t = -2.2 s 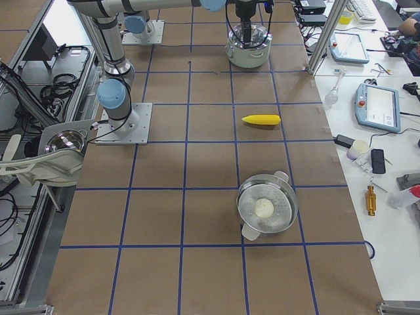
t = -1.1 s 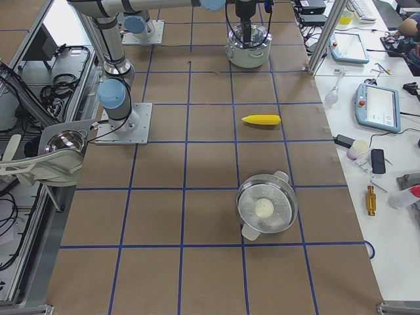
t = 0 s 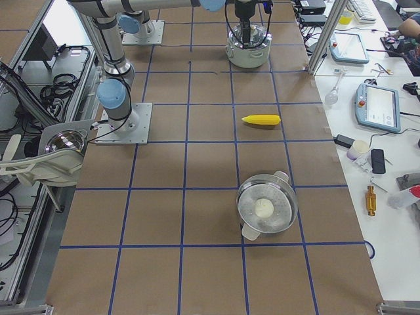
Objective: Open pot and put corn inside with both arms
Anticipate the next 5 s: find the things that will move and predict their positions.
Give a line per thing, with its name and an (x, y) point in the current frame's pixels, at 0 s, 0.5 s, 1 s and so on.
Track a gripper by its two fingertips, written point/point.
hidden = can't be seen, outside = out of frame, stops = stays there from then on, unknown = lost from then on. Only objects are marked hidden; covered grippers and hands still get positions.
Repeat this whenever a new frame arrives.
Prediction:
glass pot lid: (249, 34) (249, 34) (249, 34) (249, 34) (249, 34) (250, 33) (250, 31) (249, 25) (246, 14) (243, 12) (239, 14)
robot's left gripper: (247, 7)/(248, 15) (250, 15)/(252, 23) (251, 22)/(254, 30) (251, 23)/(254, 32) (251, 25)/(254, 33) (251, 28)/(253, 33) (252, 26)/(253, 30) (252, 11)/(253, 16) outside outside (239, 7)/(239, 11)

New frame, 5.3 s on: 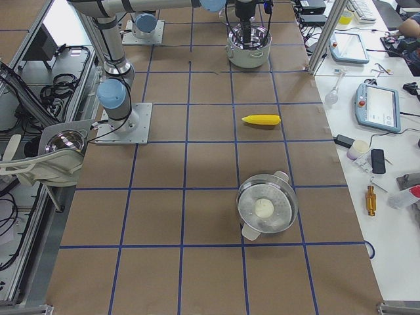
yellow corn cob: (262, 119) (262, 119) (262, 119) (262, 119) (262, 119) (262, 119) (262, 119) (263, 117) (264, 113) (265, 108) (265, 78)
robot's left gripper: (239, 10)/(239, 14) (239, 12)/(239, 16) (236, 15)/(235, 18) (236, 13)/(235, 17) (234, 13)/(234, 16) (234, 11)/(234, 16) (235, 3)/(235, 10) outside outside outside outside
robot's right gripper: (244, 36)/(246, 49) (244, 35)/(246, 49) (244, 35)/(246, 49) (244, 36)/(246, 49) (249, 48)/(250, 62) (255, 82)/(256, 97) (262, 107)/(263, 121) (262, 113)/(263, 127) (261, 118)/(262, 128) (263, 114)/(264, 119) (267, 75)/(268, 80)

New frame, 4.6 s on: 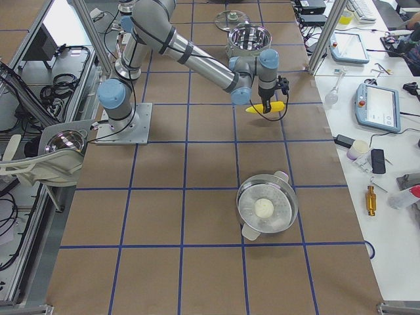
yellow corn cob: (266, 108) (265, 71) (262, 49) (256, 35) (253, 37) (251, 40) (249, 43) stops
robot's right gripper: (264, 109)/(265, 114) (266, 66)/(267, 71) (254, 38)/(255, 43) (251, 34)/(253, 39) (249, 31)/(251, 44) (244, 29)/(247, 42) (246, 41)/(250, 53) (245, 47)/(247, 58) (242, 41)/(243, 53) (243, 36)/(245, 49) (243, 36)/(245, 49)

